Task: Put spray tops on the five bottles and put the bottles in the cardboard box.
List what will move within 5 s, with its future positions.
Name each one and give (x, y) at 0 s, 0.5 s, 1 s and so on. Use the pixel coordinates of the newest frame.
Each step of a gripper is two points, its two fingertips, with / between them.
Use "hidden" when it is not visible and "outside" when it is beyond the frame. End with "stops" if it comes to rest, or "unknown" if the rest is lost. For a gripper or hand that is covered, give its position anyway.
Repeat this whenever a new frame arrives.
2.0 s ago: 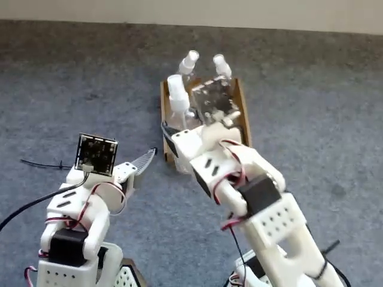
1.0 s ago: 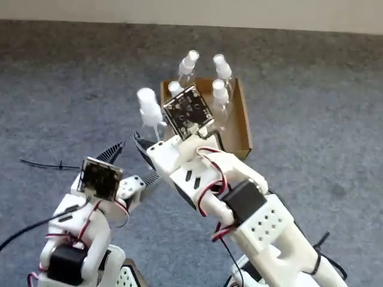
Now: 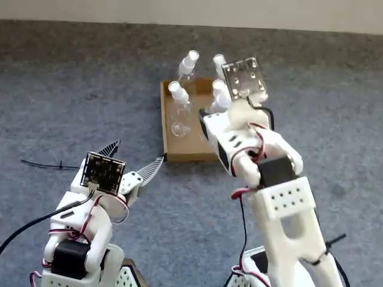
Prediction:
clear spray bottle: (214, 120) (211, 121) (208, 122) (208, 123) (208, 124) (209, 125) (211, 126) stops
clear spray bottle: (220, 107) (220, 107) (221, 107) (222, 106) (222, 106) (226, 104) (231, 106) (230, 115) stops
right gripper: (200, 110)/(225, 112) (198, 115)/(222, 114) (196, 118)/(220, 115) (195, 120)/(220, 118) (195, 121)/(221, 119) (196, 122)/(228, 117) (197, 124)/(237, 114) (198, 122)/(240, 112) (201, 117)/(243, 107) (207, 110)/(248, 101) (223, 104)/(262, 101)

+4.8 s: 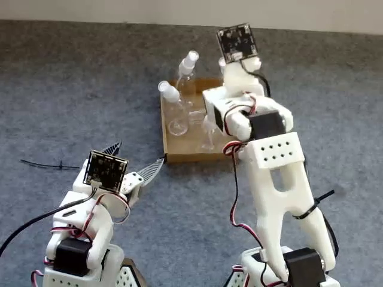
clear spray bottle: (230, 115) (230, 115) (230, 114) (230, 114) (229, 114) (229, 113) (228, 112) (227, 111) (225, 110) (222, 109) (218, 108)
right gripper: (211, 105)/(251, 97) (240, 102)/(274, 108) (262, 100)/(285, 122) (257, 102)/(276, 127) (255, 105)/(272, 128) (253, 104)/(267, 124) (250, 103)/(261, 119) (246, 101)/(255, 114) (242, 98)/(250, 111) (237, 96)/(246, 108) (231, 93)/(240, 104)

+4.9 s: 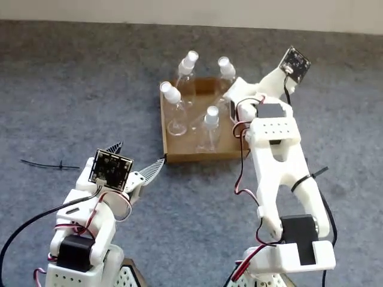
clear spray bottle: (220, 109) (211, 106) (206, 106) (203, 106) (200, 106) (202, 105) stops
left gripper: (123, 142)/(165, 158) (123, 142)/(165, 158) (123, 142)/(165, 158) (124, 142)/(165, 159) (124, 143)/(165, 159) (124, 143)/(165, 159) (124, 143)/(165, 159) (124, 143)/(165, 159) (102, 144)/(148, 152) (86, 153)/(126, 155) (84, 167)/(110, 168)
right gripper: (233, 93)/(242, 105) (220, 92)/(232, 100) (210, 92)/(224, 97) (203, 93)/(218, 94) (195, 94)/(211, 91) (201, 93)/(219, 91) (200, 95)/(225, 90) (200, 95)/(229, 87) (217, 100)/(249, 92) (230, 125)/(256, 118) (234, 153)/(252, 149)

